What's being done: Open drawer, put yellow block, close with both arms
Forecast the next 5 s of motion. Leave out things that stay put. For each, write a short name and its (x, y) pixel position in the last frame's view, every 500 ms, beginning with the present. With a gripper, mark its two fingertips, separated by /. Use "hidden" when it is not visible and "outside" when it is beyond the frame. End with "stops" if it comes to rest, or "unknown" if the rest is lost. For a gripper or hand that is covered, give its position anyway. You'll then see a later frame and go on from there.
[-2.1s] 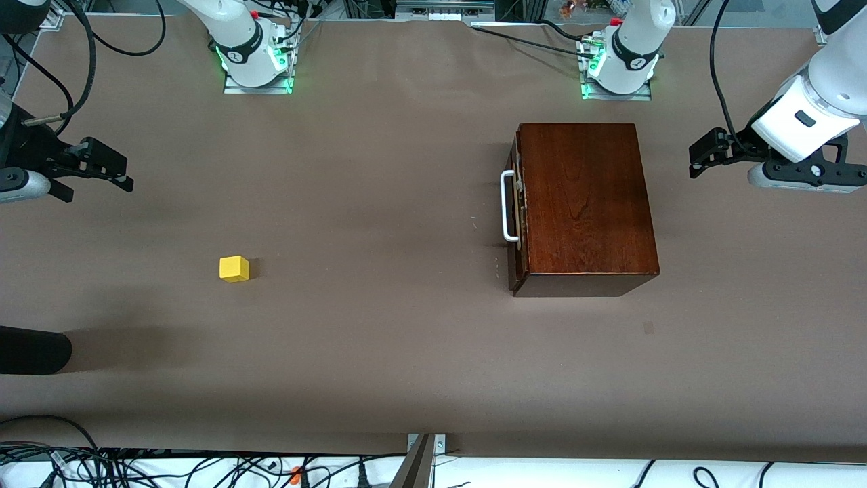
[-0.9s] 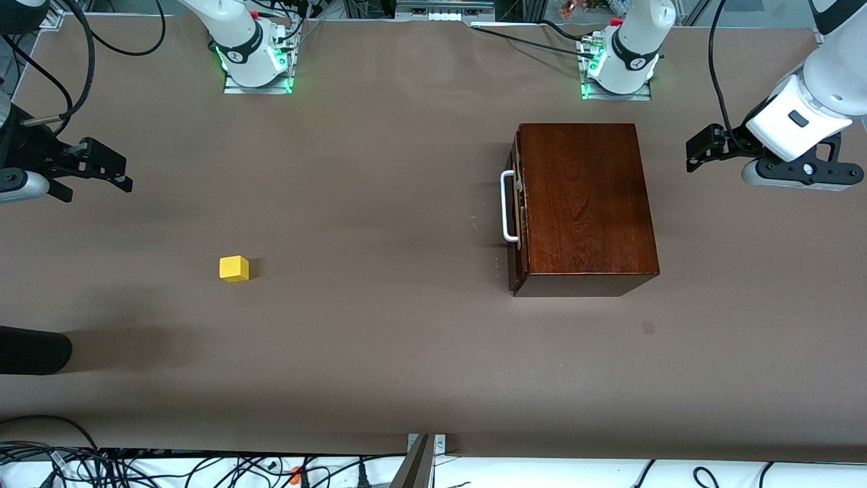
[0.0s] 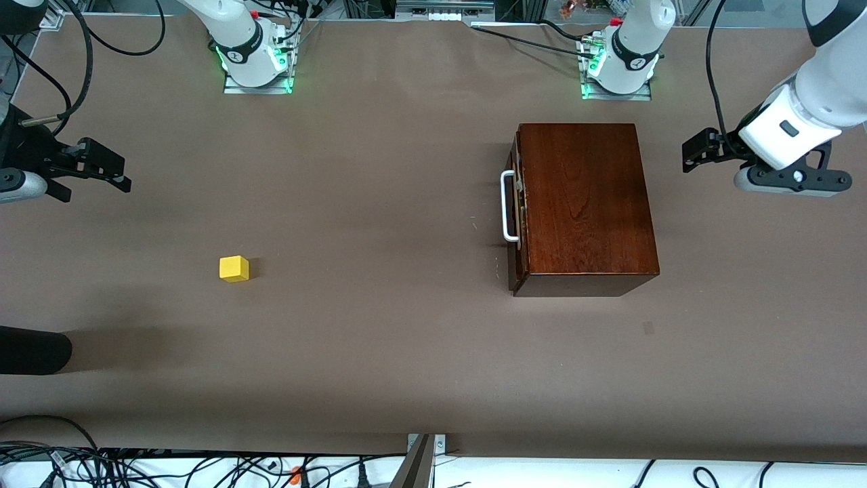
wooden drawer with white handle: (561, 207) (561, 207) (561, 207) (561, 207) (561, 207) (561, 207) (561, 207) (556, 207) (546, 207) (536, 207) (525, 207)
robot's left gripper: (686, 167)/(739, 171) (674, 158)/(725, 164) (602, 154)/(651, 166) (511, 179)/(556, 187) (471, 177)/(511, 180) (472, 189)/(510, 192) (478, 199)/(515, 201) (471, 203)/(507, 204) (462, 204)/(498, 205) (442, 205)/(478, 205) (429, 204)/(466, 204)

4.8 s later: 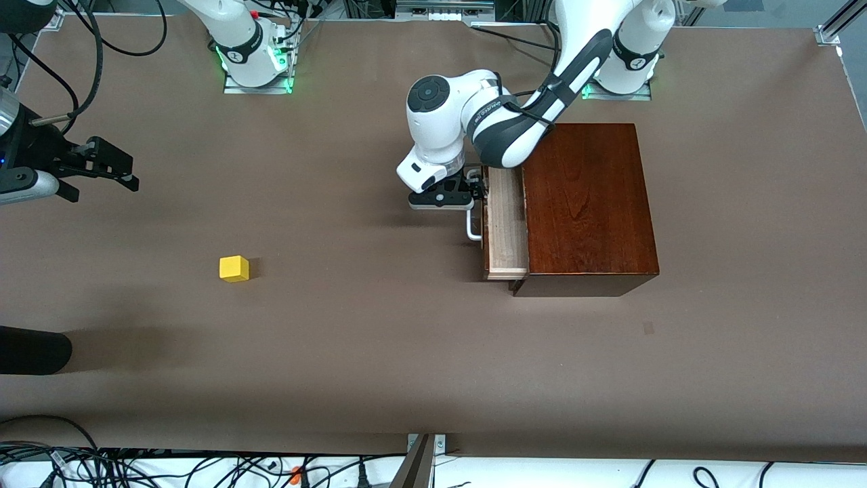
yellow block: (234, 268) (234, 268) (234, 268) (234, 268) (234, 268) (234, 268) (234, 268) (234, 268) (246, 272) (311, 251) (423, 224)
robot's left gripper: (432, 204)/(470, 204) (425, 204)/(462, 204) (419, 203)/(457, 203) (420, 195)/(461, 196) (489, 177)/(539, 174) (605, 193)/(660, 196) (688, 203)/(743, 212) (705, 188)/(760, 195) stops
robot's right gripper: (79, 196)/(134, 187) (79, 196)/(134, 187) (79, 196)/(134, 187) (80, 198)/(135, 189) (120, 233)/(168, 226) (184, 280)/(222, 274) (206, 276)/(242, 271) (216, 270)/(242, 267) (227, 275)/(248, 270) (296, 266)/(318, 252) (416, 232)/(431, 214)

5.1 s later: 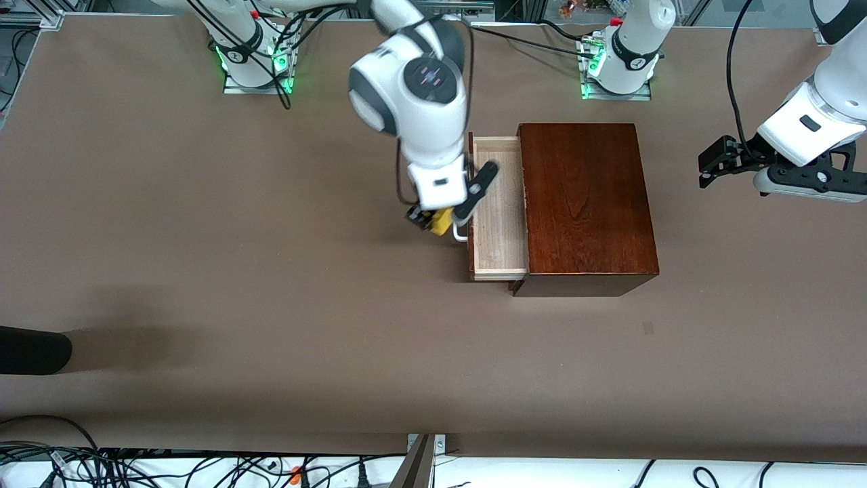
yellow block: (440, 220) (493, 179) (498, 173) (490, 180) (489, 188) stops
robot's left gripper: (703, 183)/(759, 190) (703, 183)/(759, 190) (703, 183)/(759, 190) (703, 183)/(759, 190) (703, 183)/(759, 190) (703, 182)/(759, 190) (701, 181)/(757, 189) (630, 148)/(678, 170) (503, 147)/(531, 183) (434, 170)/(440, 209) (436, 179)/(430, 214)
robot's right gripper: (428, 226)/(442, 207) (487, 188)/(495, 169) (498, 181)/(499, 162) (489, 192)/(489, 173) (486, 200)/(485, 179) (483, 208)/(484, 173) (371, 209)/(395, 164) (164, 257)/(218, 217) (62, 204)/(117, 182) (80, 178)/(136, 164) (95, 186)/(152, 177)

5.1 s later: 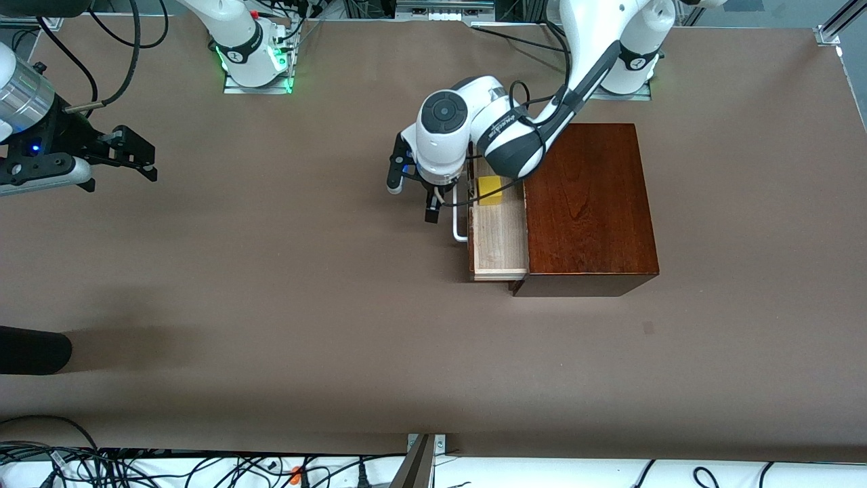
wooden drawer with white handle: (515, 207) (533, 207) (551, 207) stops
robot's left gripper: (439, 181)/(433, 216) (461, 182)/(454, 216) (490, 188)/(485, 224) (495, 188)/(491, 225) (499, 189)/(495, 226) (504, 187)/(500, 225) (498, 179)/(501, 218) (566, 181)/(592, 223) (658, 183)/(706, 216) (709, 187)/(769, 197) (704, 179)/(760, 184)

